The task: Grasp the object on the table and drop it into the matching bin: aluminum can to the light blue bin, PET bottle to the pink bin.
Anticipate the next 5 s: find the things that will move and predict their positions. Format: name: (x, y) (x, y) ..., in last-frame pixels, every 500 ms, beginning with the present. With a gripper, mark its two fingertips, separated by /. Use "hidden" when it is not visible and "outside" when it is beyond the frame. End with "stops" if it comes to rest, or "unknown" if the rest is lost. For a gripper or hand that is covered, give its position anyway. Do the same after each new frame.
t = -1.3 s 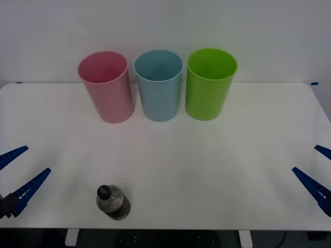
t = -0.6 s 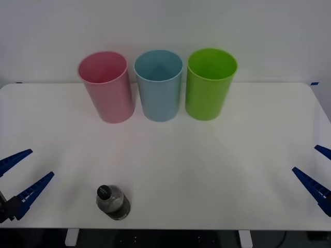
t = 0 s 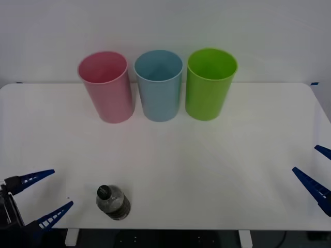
PET bottle with black cap and dark label: (113, 203) (113, 203) (113, 203) (113, 203) (113, 202) (111, 199) (108, 196) (91, 168) (74, 140) (59, 111) (69, 81)
left gripper: (54, 171)/(72, 202) (79, 184)/(94, 220) (98, 187)/(110, 221) (106, 186)/(119, 220) (114, 185)/(127, 219) (114, 187)/(124, 211) (115, 189)/(121, 203) (99, 162)/(105, 172) (83, 134)/(90, 141) (69, 107)/(76, 111) (76, 78)/(84, 82)

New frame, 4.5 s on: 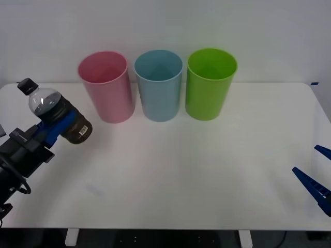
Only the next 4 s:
PET bottle with black cap and dark label: (58, 113) (68, 84) (77, 54) (87, 41) (98, 62) (109, 82) (114, 92) stops
left gripper: (69, 109)/(75, 113) (76, 80)/(84, 84) (83, 52)/(92, 55) (87, 33)/(99, 36) (83, 34)/(101, 37) (80, 34)/(104, 38) (69, 51)/(96, 59) (50, 83)/(77, 97) (31, 115)/(59, 135)

